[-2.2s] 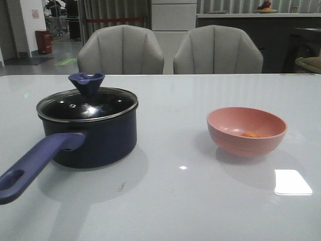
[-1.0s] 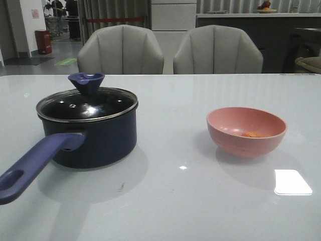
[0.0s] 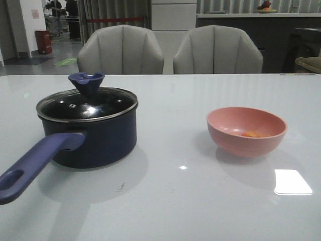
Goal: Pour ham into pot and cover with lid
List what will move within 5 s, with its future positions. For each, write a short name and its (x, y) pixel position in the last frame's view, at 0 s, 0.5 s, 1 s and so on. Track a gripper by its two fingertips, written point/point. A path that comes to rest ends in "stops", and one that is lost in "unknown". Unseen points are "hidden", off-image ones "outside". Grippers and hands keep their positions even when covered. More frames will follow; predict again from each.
glass lid with blue knob: (87, 100) (87, 100) (87, 100) (87, 100) (87, 100) (87, 100) (87, 100) (87, 99) (66, 93) (32, 85) (5, 85)
left gripper: outside outside outside outside (57, 39)/(107, 42) (61, 58)/(113, 62) (61, 78)/(113, 83) (65, 86)/(111, 91) outside outside outside

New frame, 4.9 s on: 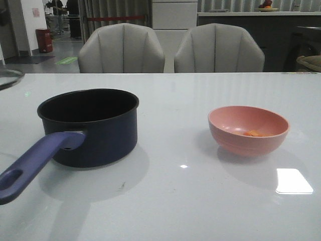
glass lid with blue knob: (5, 79) (6, 107) (8, 134) (8, 146) stops
left gripper: outside outside (0, 135)/(4, 138) (0, 113)/(4, 116) outside outside outside outside outside outside outside

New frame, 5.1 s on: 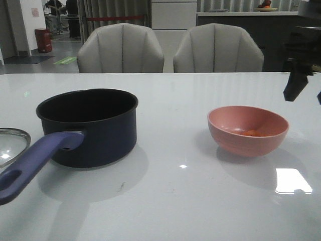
pink bowl: (247, 132) (253, 129) (220, 88) (172, 48) (112, 29) (100, 38) (88, 48) (93, 45) (136, 32) (224, 79) (232, 126)
orange ham pieces: (253, 135) hidden hidden (174, 59) (119, 45) hidden hidden hidden hidden hidden hidden
right gripper: (288, 100)/(320, 104) (274, 134)/(288, 140) (241, 90)/(254, 95) (194, 47)/(206, 50) (136, 28)/(148, 30) (121, 46)/(131, 49) (105, 64)/(115, 68) (112, 59)/(122, 62) (163, 25)/(174, 26) (245, 75)/(257, 76) (253, 113)/(270, 115)

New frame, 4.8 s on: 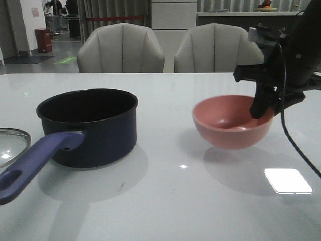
pink bowl: (233, 122) (231, 133) stops
left gripper: outside outside outside outside outside outside outside outside outside (0, 108)/(1, 112) (0, 129)/(3, 133)
right gripper: (255, 117)/(267, 119) (250, 104)/(275, 105) outside outside outside outside outside outside outside outside outside

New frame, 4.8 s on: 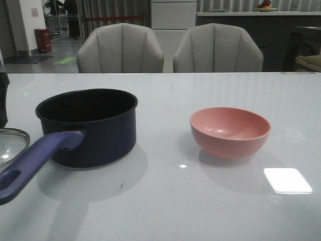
glass lid with blue knob: (8, 146) (8, 146) (10, 143) (32, 114) (53, 85) (71, 69) (78, 89) (82, 89) (84, 91) (83, 97) (82, 100)
left gripper: (0, 124)/(3, 128) (0, 136)/(3, 140) (0, 135)/(2, 139) (17, 105)/(33, 109) (33, 76)/(63, 79) (48, 59)/(88, 62) (58, 78)/(96, 83) (61, 79)/(99, 84) (63, 81)/(101, 86) (65, 88)/(102, 93) (59, 92)/(99, 99)

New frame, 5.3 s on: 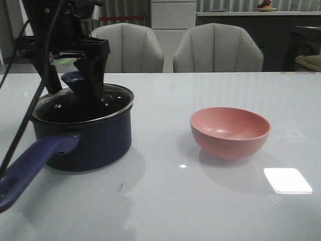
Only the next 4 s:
left gripper: (55, 93)/(96, 101) (47, 52)/(97, 58) outside outside outside outside outside outside outside

